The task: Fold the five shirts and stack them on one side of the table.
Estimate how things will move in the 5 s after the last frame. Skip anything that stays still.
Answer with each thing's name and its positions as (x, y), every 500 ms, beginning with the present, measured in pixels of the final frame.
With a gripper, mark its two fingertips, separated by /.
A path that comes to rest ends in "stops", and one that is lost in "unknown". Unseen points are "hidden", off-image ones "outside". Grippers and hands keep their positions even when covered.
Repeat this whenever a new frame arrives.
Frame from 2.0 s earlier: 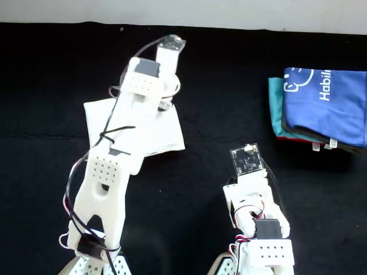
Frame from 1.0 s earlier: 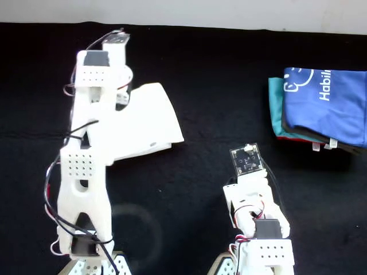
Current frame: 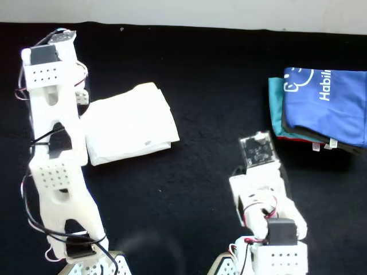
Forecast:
folded white shirt: (129, 124) (129, 124) (130, 125) (130, 125) (134, 125) (136, 124) (137, 124) (146, 125) (154, 125) (216, 109) (292, 88)
left gripper: (76, 112)/(81, 111) (87, 137)/(92, 136) (86, 138)/(91, 137) (86, 139)/(91, 138) (67, 143)/(72, 141) (54, 156)/(59, 154) (55, 170)/(60, 167) stops
right gripper: (241, 171)/(247, 170) (210, 135)/(217, 133) (190, 134)/(201, 127) (170, 132)/(184, 122) (167, 132)/(183, 122) (166, 127)/(177, 121) (161, 120)/(167, 118) (168, 120)/(173, 118) (174, 120)/(179, 119) (233, 104)/(239, 103) (306, 83)/(311, 84)

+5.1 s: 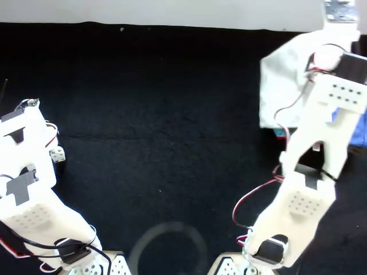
folded white shirt: (307, 84) (318, 97) (323, 98) (328, 98) (330, 99) (333, 99) stops
right gripper: (321, 79)/(326, 80) (343, 94)/(348, 96) (349, 101)/(354, 103) (355, 107)/(360, 110) (357, 111)/(362, 113) (353, 110)/(359, 113) (354, 110)/(359, 112) (357, 110)/(363, 112) (362, 117)/(366, 119) outside (335, 92)/(342, 94)

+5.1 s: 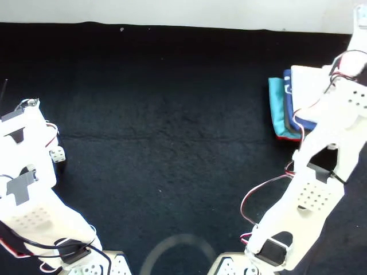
left gripper: (56, 170)/(61, 167) (56, 170)/(61, 167) (56, 170)/(61, 167) (56, 170)/(61, 167) (38, 154)/(43, 151) (76, 184)/(81, 183) (83, 192)/(88, 191) (91, 200)/(96, 199) stops
right gripper: (335, 92)/(342, 94) (326, 94)/(332, 96) (317, 96)/(323, 97) (309, 101)/(315, 103) (310, 96)/(317, 97) (268, 153)/(274, 154) (260, 171)/(266, 172) (252, 189)/(257, 189) (250, 194)/(255, 194) stops

